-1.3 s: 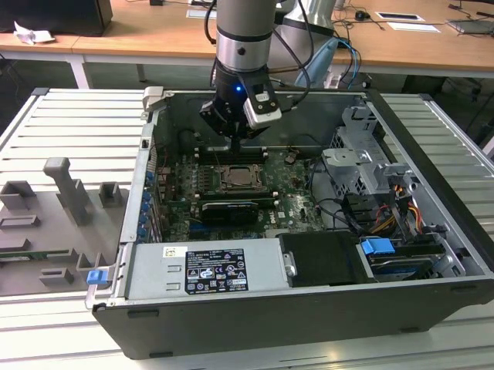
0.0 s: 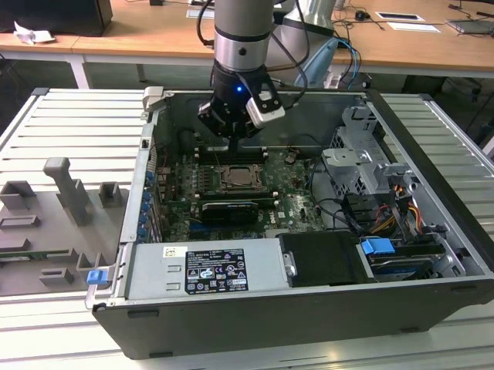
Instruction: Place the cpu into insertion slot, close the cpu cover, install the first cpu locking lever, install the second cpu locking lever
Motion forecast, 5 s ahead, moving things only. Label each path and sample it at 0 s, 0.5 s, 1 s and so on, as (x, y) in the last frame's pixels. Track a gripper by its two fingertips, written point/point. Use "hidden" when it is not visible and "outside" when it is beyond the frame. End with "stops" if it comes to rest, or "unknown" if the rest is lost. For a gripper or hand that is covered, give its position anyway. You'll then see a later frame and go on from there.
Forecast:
gripper: (233, 155)/(233, 155) (231, 155)/(231, 155) (224, 155)/(224, 155) (217, 155)/(217, 155) (212, 155)/(211, 155) (205, 155)/(204, 155) (204, 149)/(204, 149) (208, 149)/(208, 149) stops

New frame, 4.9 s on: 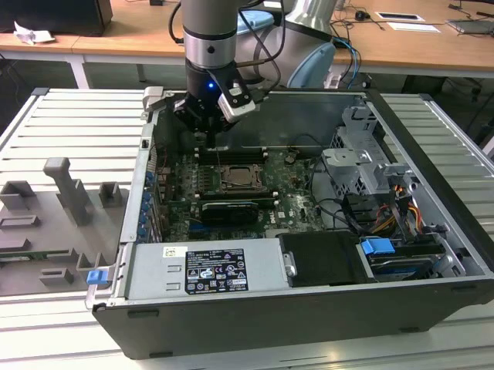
metal cpu locking lever: (218, 156) (219, 156) (220, 155) (220, 155) (221, 155) (221, 155) (227, 157) (235, 159) stops
gripper: (211, 149)/(211, 149) (212, 149)/(212, 149) (213, 149)/(213, 149) (214, 149)/(214, 149) (216, 149)/(216, 149) (217, 149)/(217, 149) (218, 149)/(217, 149) (218, 149)/(218, 149) (221, 149)/(220, 149) (226, 151)/(225, 152) (229, 152)/(228, 152)

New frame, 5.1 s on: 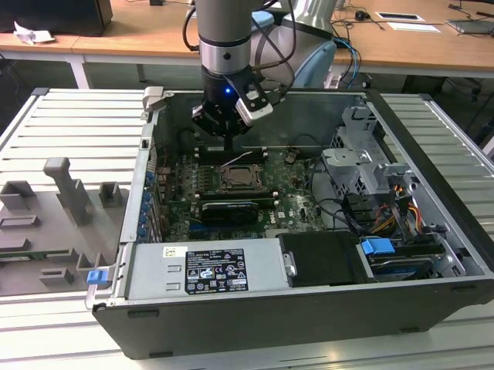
gripper: (229, 152)/(228, 152) (229, 152)/(229, 152) (229, 153)/(229, 153) (230, 153)/(230, 153) (235, 155)/(235, 155) (237, 157)/(237, 157) (239, 157)/(239, 157) (241, 157)/(240, 157) (244, 159)/(244, 159) (245, 162)/(245, 162) (246, 164)/(246, 164)

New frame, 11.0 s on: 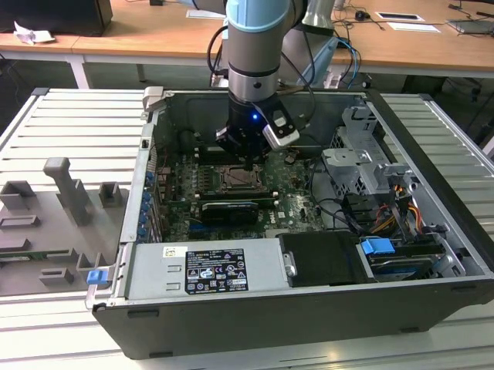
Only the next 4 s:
gripper: (248, 171)/(248, 171) (249, 172)/(248, 172) (249, 174)/(249, 174) (249, 172)/(249, 172) (250, 173)/(249, 173) (250, 173)/(250, 173) (251, 177)/(250, 177) (251, 179)/(251, 179) (251, 181)/(251, 181)

